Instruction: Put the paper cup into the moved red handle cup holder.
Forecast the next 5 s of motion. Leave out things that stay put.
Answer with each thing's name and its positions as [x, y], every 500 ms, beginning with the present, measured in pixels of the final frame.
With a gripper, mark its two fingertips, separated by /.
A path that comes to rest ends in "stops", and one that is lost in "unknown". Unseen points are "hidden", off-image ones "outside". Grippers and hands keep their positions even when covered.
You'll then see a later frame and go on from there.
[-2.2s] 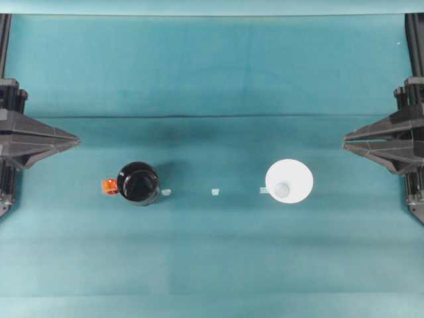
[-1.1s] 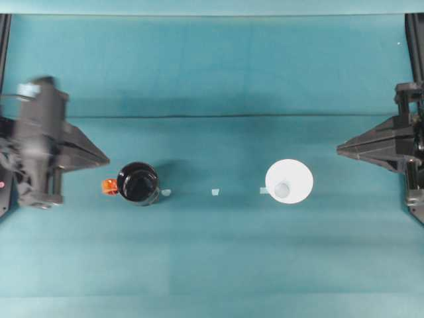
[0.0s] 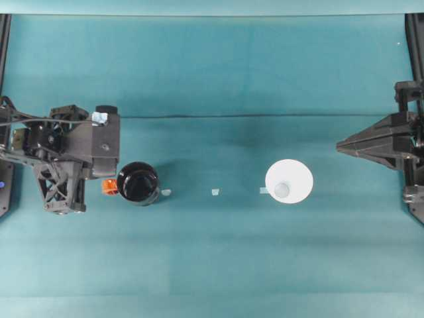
black cup holder with red handle: [135, 184] [135, 184] [135, 184] [135, 184] [135, 183] [135, 182] [140, 178] [159, 171] [197, 171] [211, 174] [217, 178]
robot's left gripper: [110, 173]/[110, 176] [113, 157]/[111, 200] [121, 166]/[121, 207] [119, 168]/[118, 208] [119, 169]/[119, 207] [122, 181]/[122, 193] [127, 177]/[127, 189] [137, 164]/[136, 177] [181, 165]/[181, 179] [203, 170]/[202, 183] [204, 175]/[203, 187]

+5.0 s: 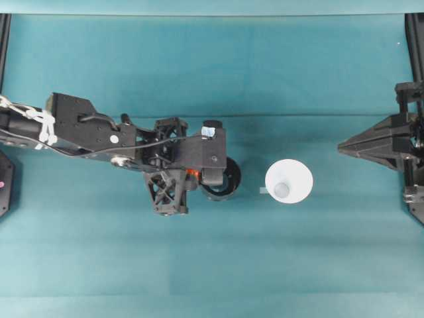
robot's left gripper: [204, 175]/[203, 187] [204, 174]/[204, 186] [203, 175]/[202, 187] [204, 173]/[203, 189] [205, 162]/[204, 201] [177, 143]/[176, 186] [134, 140]/[130, 187] [126, 140]/[121, 187] [123, 144]/[118, 187] stops
robot's right gripper: [340, 146]/[340, 146] [340, 146]/[340, 146] [340, 146]/[340, 146] [340, 146]/[340, 146] [340, 146]/[340, 146] [340, 147]/[340, 147] [341, 152]/[341, 151] [331, 151]/[336, 137] [307, 167]/[325, 126] [288, 174]/[306, 134] [285, 182]/[302, 144]

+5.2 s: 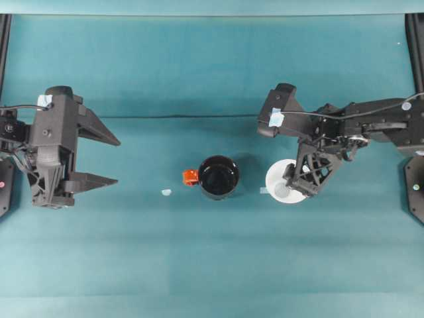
white paper cup: [289, 181] [289, 181] [289, 181] [286, 178] [271, 163] [256, 149] [242, 146] [229, 158] [216, 170] [215, 173] [217, 174]
robot's right gripper: [286, 183]/[303, 146] [286, 180]/[299, 152] [289, 169]/[290, 169] [288, 169]/[288, 169] [288, 138]/[288, 138] [267, 128]/[267, 128] [230, 136]/[231, 136] [217, 157]/[217, 156] [215, 156]/[215, 156] [218, 158]/[218, 157] [210, 175]/[226, 140]

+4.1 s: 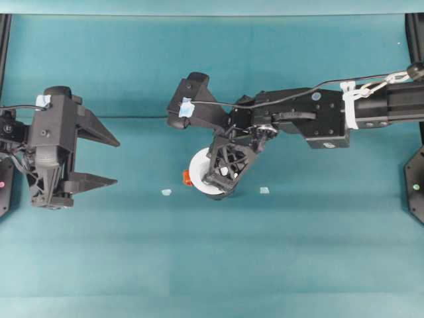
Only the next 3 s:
robot's right gripper: [215, 157]/[215, 157] [218, 159]/[220, 157] [210, 174]/[226, 139] [211, 173]/[226, 137] [215, 159]/[228, 118] [235, 159]/[244, 115] [261, 154]/[269, 108]

